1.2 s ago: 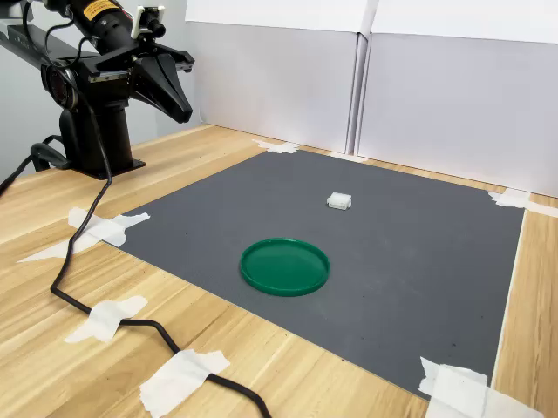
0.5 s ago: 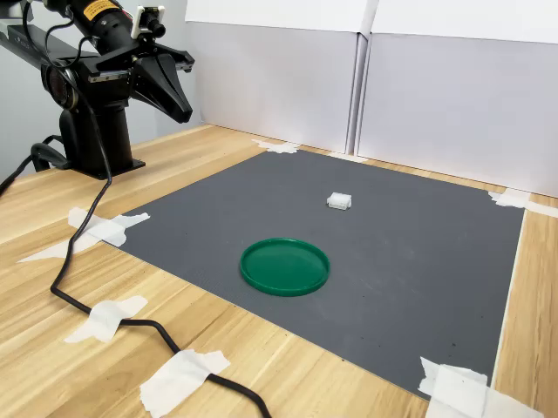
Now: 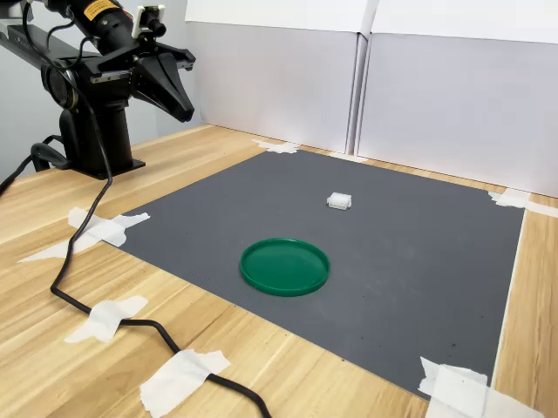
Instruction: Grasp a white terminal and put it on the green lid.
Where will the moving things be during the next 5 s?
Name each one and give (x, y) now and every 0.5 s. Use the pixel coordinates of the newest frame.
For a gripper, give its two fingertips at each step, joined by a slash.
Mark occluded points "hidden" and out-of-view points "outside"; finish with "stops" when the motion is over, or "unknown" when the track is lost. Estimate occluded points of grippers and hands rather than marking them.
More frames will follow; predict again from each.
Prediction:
black robot gripper: (185, 120)/(190, 117) (188, 115)/(193, 112) (190, 111)/(196, 107) (203, 98)/(209, 95) (227, 94)/(233, 91) (272, 118)/(282, 108) (313, 144)/(324, 125) (339, 178)/(347, 158) (340, 189)/(348, 168) (335, 193)/(344, 172) (330, 197)/(340, 175)

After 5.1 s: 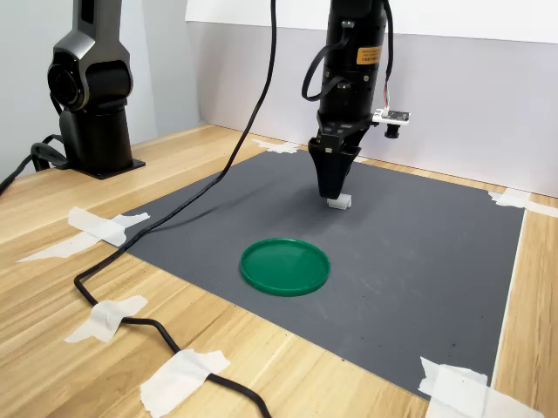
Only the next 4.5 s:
white terminal block: (339, 201) (339, 201) (339, 201) (340, 189) (300, 198) (280, 236) (285, 255) stops
black robot gripper: (330, 198)/(339, 176) (332, 202)/(340, 185) (335, 206)/(341, 195) (337, 197)/(341, 187) (293, 207)/(303, 194) (272, 245)/(284, 231) (282, 215)/(296, 202) (291, 134)/(307, 126) (244, 42)/(255, 40) (199, 43)/(204, 41)

